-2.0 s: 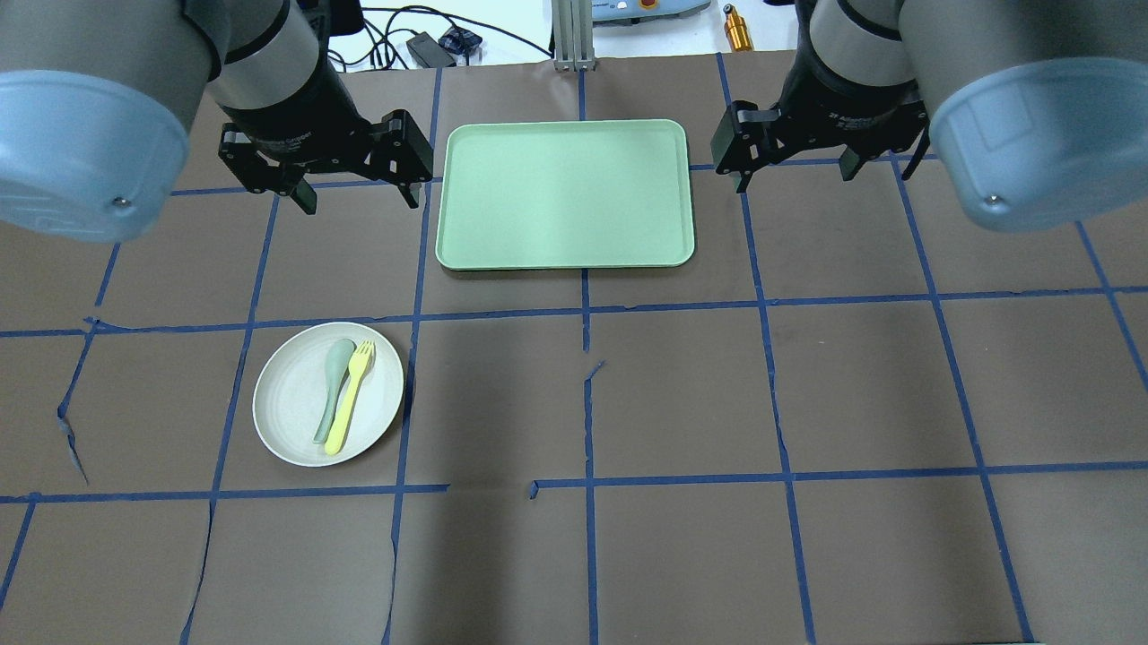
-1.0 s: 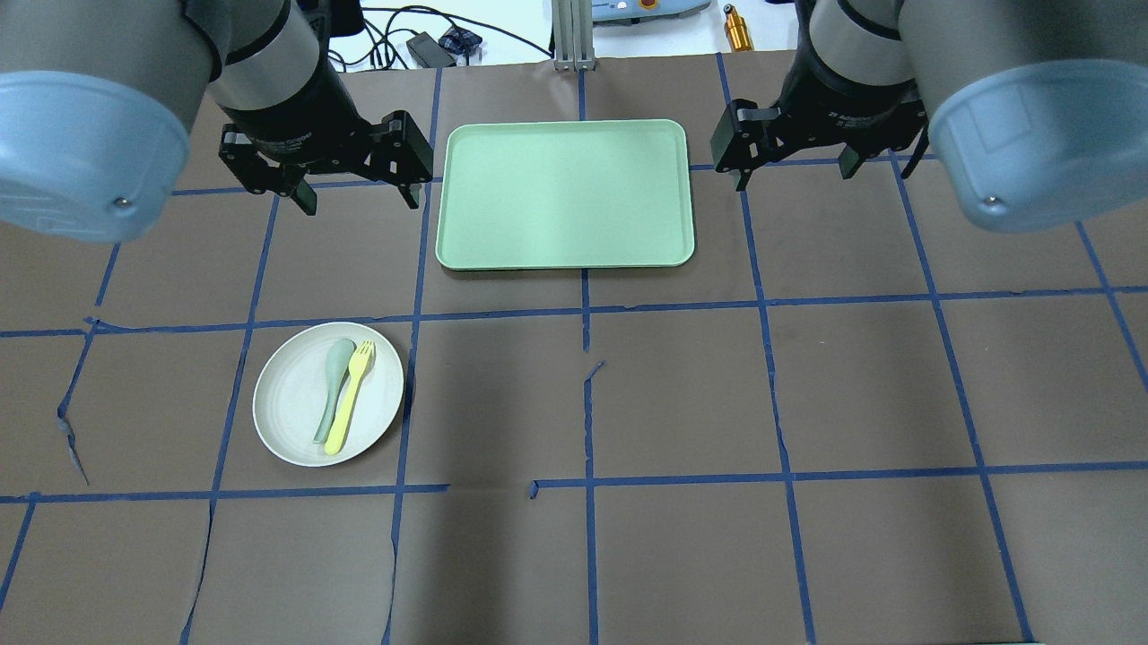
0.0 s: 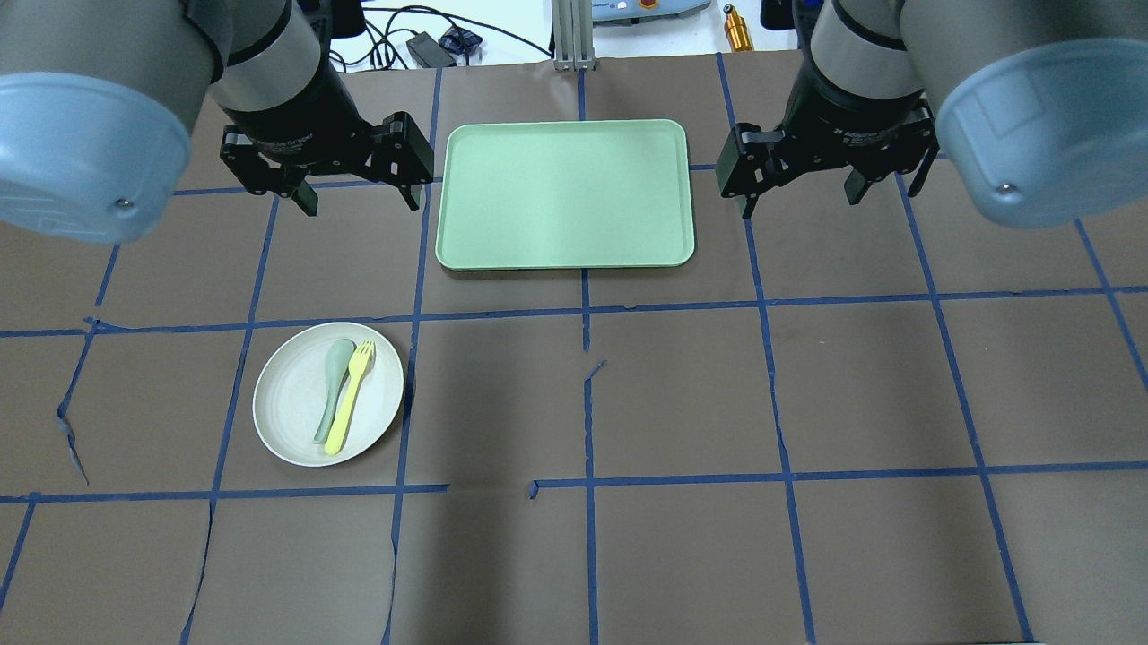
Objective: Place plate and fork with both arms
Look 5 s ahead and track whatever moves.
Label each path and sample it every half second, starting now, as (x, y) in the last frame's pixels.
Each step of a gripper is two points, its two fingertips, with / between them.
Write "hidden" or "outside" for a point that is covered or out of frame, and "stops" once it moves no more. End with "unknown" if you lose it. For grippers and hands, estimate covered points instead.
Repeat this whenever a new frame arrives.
white round plate: (328, 394) (328, 394) (328, 394) (328, 394) (328, 394) (328, 394) (331, 388) (345, 361) (415, 273) (489, 202) (547, 184)
yellow fork: (350, 396) (350, 396) (350, 396) (350, 396) (350, 396) (350, 396) (352, 390) (366, 365) (439, 278) (514, 206) (569, 189)
pale green spoon: (334, 385) (334, 385) (334, 385) (334, 385) (334, 385) (334, 385) (335, 380) (348, 356) (420, 275) (495, 207) (551, 189)
robot's left gripper: (317, 208)/(410, 200) (318, 208)/(410, 201) (298, 225)/(387, 216) (238, 298)/(311, 290) (248, 374)/(302, 367) (252, 391)/(302, 385) (265, 390)/(277, 389) (274, 363)/(281, 362) (331, 281)/(333, 280) (436, 179)/(439, 178) (503, 171)/(505, 171)

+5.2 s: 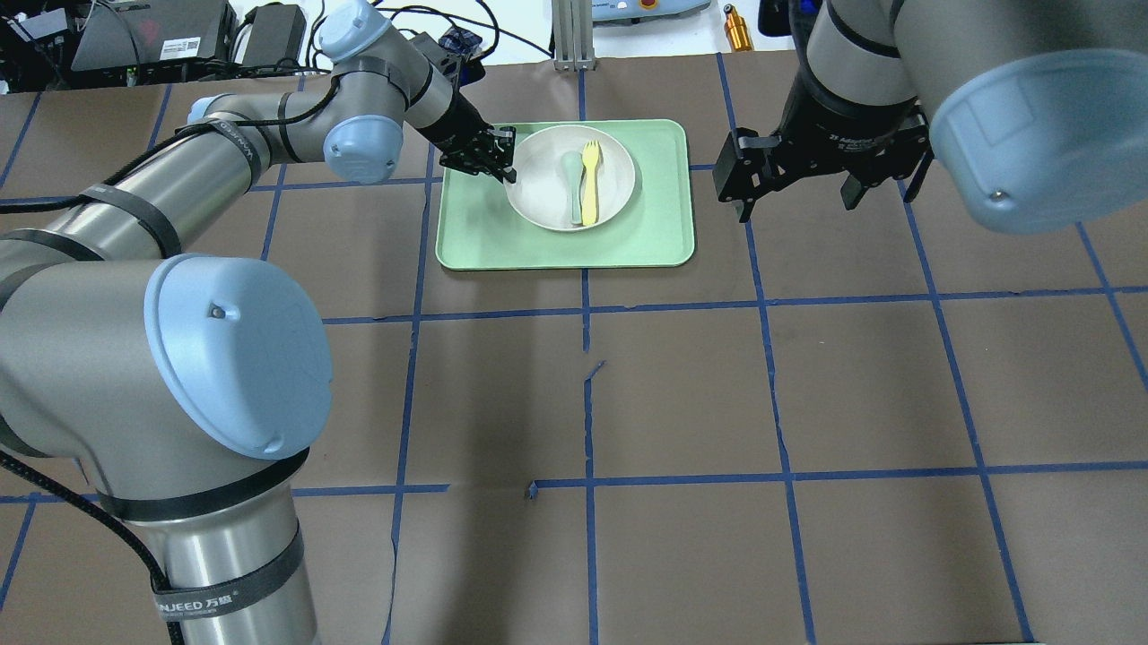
robot's left gripper: (505, 176)/(510, 175) (449, 177)/(493, 168) (370, 190)/(441, 180) (294, 243)/(382, 232) (287, 271)/(378, 260) stops
robot's right gripper: (744, 212)/(841, 202) (744, 212)/(841, 202) (744, 211)/(841, 201) (744, 212)/(841, 202) (733, 196)/(826, 185) (644, 153)/(717, 149) (599, 168)/(657, 170) (592, 187)/(629, 188) (589, 197)/(619, 197) stops

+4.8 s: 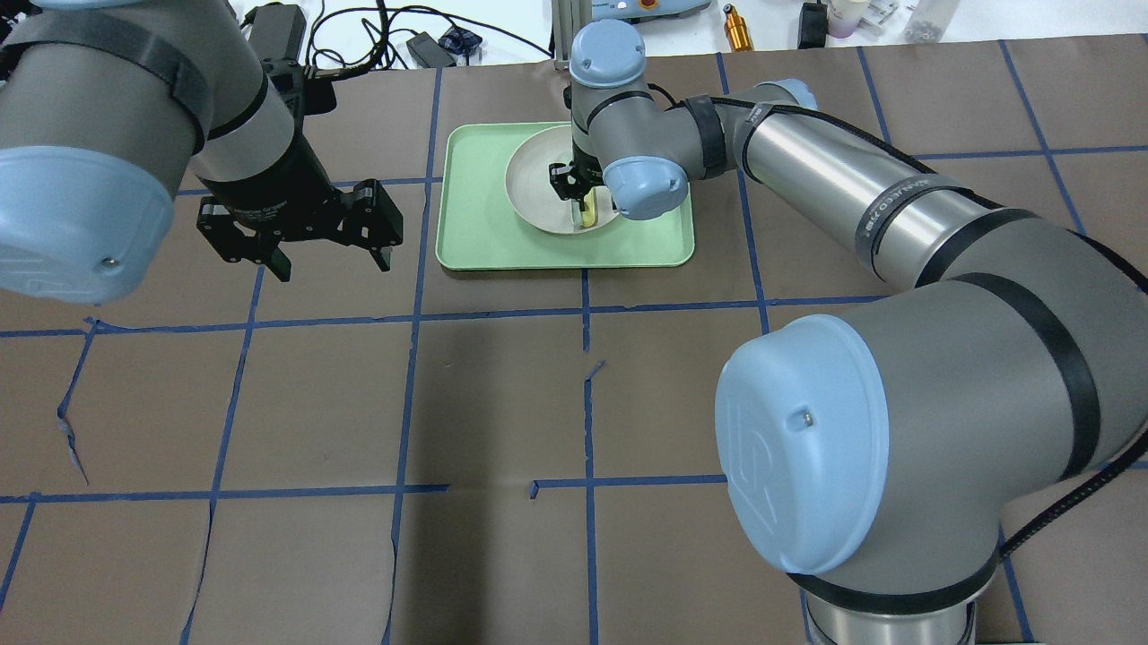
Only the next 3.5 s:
yellow fork: (590, 185) (594, 183) (598, 173) (607, 163) (656, 149) (663, 177) (660, 190) (660, 190)
robot's right gripper: (585, 204)/(614, 202) (584, 206)/(612, 205) (592, 204)/(606, 203) (599, 184)/(615, 182) (652, 172)/(667, 171) (658, 201)/(674, 201) (652, 196)/(691, 192) (692, 157)/(770, 148)

